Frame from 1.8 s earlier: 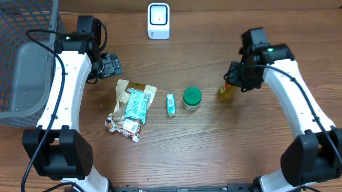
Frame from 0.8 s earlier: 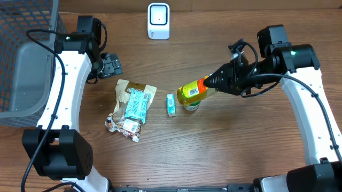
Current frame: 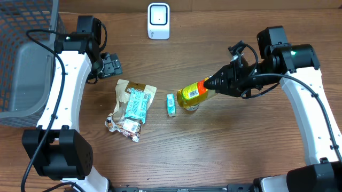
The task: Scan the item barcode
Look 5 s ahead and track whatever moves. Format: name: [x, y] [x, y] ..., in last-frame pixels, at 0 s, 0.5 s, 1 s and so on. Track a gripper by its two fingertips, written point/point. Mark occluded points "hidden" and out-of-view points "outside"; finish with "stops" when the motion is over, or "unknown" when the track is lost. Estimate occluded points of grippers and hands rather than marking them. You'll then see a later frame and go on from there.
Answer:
yellow oil bottle: [196, 92] [196, 92] [196, 97] [195, 103] [195, 106] [194, 101] [194, 95] [196, 87] [200, 70] [199, 47] [173, 28]
robot's right gripper: [207, 86]/[211, 89] [207, 86]/[211, 89] [208, 94]/[212, 96] [207, 101]/[210, 102] [206, 101]/[209, 101] [206, 98]/[209, 98] [205, 92]/[207, 92] [205, 84]/[209, 84] [210, 69]/[215, 68] [210, 48]/[216, 48] [171, 32]/[178, 29]

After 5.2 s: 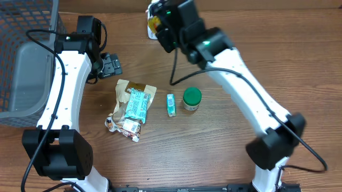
yellow oil bottle: [158, 22] [158, 16] [158, 10] [161, 7] [189, 20] [217, 33] [242, 47] [253, 62] [264, 77] [267, 80] [267, 79]
robot's right gripper: [160, 29]/[166, 23] [153, 18]/[157, 11] [160, 10]/[163, 4] [159, 11]/[161, 5] [161, 7]/[164, 2] outside [248, 48]/[256, 48] [267, 70]/[274, 73] [260, 73]/[276, 79] [258, 68]/[284, 77] [217, 65]/[242, 73]

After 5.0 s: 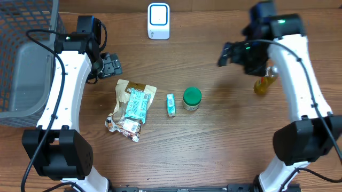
robot's right gripper: [217, 65]/[242, 73] [182, 76]/[209, 81] [179, 75]/[205, 80] [179, 76]/[206, 81] [179, 80]/[205, 84] [181, 86]/[207, 90] [180, 85]/[206, 89] [180, 85]/[206, 89] [180, 85]/[206, 89] [179, 83]/[205, 87] [179, 83]/[205, 87]

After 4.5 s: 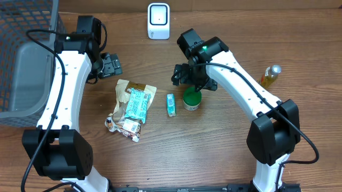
robot's right gripper: [179, 83]/[205, 87] [179, 83]/[205, 87] [178, 82]/[204, 86] [177, 80]/[203, 84] [178, 82]/[204, 86] [179, 82]/[203, 86] [180, 83]/[204, 87] [180, 85]/[206, 89] [181, 86]/[206, 90] [184, 99]/[209, 102] [185, 98]/[209, 102]

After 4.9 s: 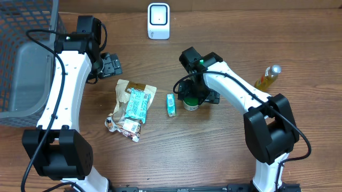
white jar with green lid: [192, 99] [192, 100] [193, 100] [193, 101] [193, 102] [193, 103] [193, 104] [193, 104] [193, 105] [190, 111] [181, 120]
robot's right gripper: [185, 98]/[209, 102] [182, 100]/[201, 101] [184, 99]/[201, 100] [187, 101]/[204, 105] [184, 98]/[203, 99] [189, 101]/[203, 103] [186, 102]/[204, 104] [185, 105]/[202, 106] [187, 108]/[202, 109] [182, 112]/[197, 116] [172, 118]/[186, 126]

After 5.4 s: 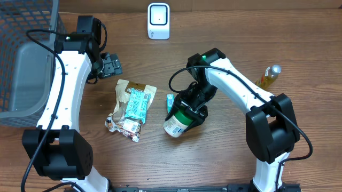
white jar with green lid: [178, 123] [176, 123] [176, 123] [175, 124] [176, 125] [176, 125] [175, 123] [171, 114] [163, 90] [159, 40] [152, 11]
robot's right gripper: [169, 121]/[184, 130] [168, 121]/[181, 131] [167, 121]/[181, 131] [167, 121]/[180, 132] [167, 122]/[181, 133] [167, 122]/[181, 133] [167, 123]/[181, 134] [163, 114]/[176, 124] [157, 83]/[167, 91] [152, 37]/[164, 41] [146, 8]/[161, 7]

